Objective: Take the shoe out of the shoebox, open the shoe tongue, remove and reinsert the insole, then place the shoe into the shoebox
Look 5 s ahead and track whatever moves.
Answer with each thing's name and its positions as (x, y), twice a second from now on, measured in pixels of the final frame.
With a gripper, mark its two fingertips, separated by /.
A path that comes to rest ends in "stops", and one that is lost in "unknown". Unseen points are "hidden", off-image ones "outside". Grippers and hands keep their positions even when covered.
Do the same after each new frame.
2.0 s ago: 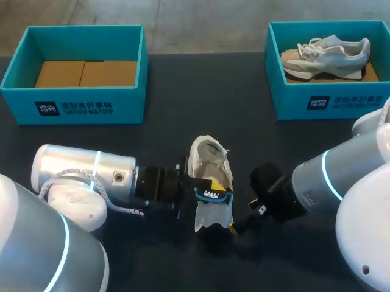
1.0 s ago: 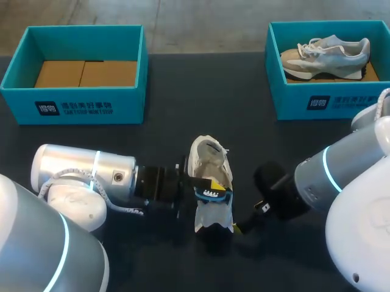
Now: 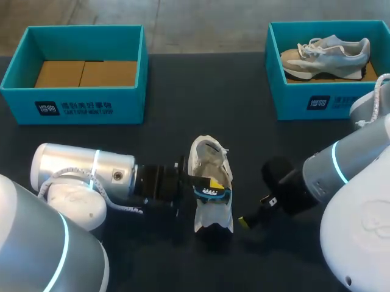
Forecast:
robot's right gripper: (242, 223)/(261, 206) (248, 224)/(267, 207) (249, 229)/(269, 208) (248, 230)/(268, 208) (247, 231)/(267, 210) (250, 230)/(270, 209) (247, 227)/(266, 208) (248, 225)/(268, 210) (246, 226)/(265, 212) stops

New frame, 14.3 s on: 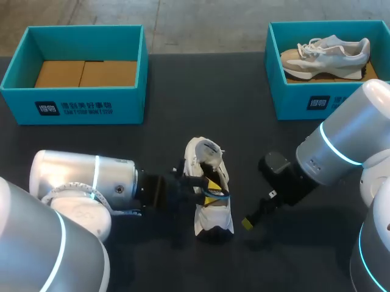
robot's left gripper: (220, 189)/(218, 196) (217, 191)/(216, 195) (218, 192)/(217, 194) (220, 192)/(219, 194) (222, 191)/(220, 197) (218, 190)/(216, 198) (210, 192)/(206, 201) (202, 180)/(198, 187) (207, 182)/(206, 182) (211, 187)/(211, 187) (209, 191)/(209, 191)
robot's right gripper: (246, 226)/(264, 212) (246, 226)/(264, 212) (246, 226)/(264, 212) (246, 226)/(264, 212) (246, 226)/(264, 212) (246, 226)/(264, 212) (246, 226)/(264, 212) (246, 226)/(264, 212) (252, 228)/(269, 213) (277, 219)/(293, 204) (299, 213)/(311, 198)

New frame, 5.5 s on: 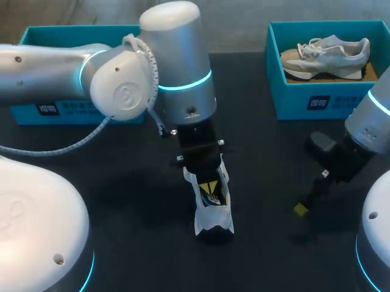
robot's left gripper: (210, 190)/(209, 190) (210, 191)/(210, 191) (213, 195)/(212, 195) (207, 194)/(207, 194) (206, 199)/(206, 199) (205, 206)/(204, 206) (209, 212)/(209, 212) (211, 204)/(211, 204) (205, 209)/(204, 209) (211, 215)/(210, 215) (217, 208)/(216, 208)

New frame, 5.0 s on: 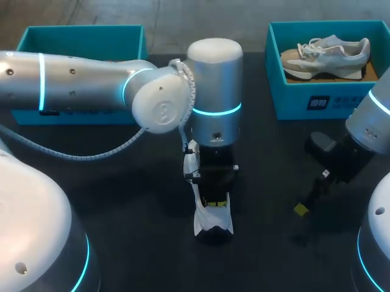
robot's left gripper: (217, 208)/(216, 208) (208, 217)/(207, 217) (215, 219)/(214, 219) (217, 203)/(216, 203) (211, 192)/(210, 192) (218, 184)/(209, 185) (222, 185)/(207, 187) (222, 183)/(201, 186) (221, 182)/(192, 187) (221, 175)/(189, 181) (220, 169)/(189, 175)

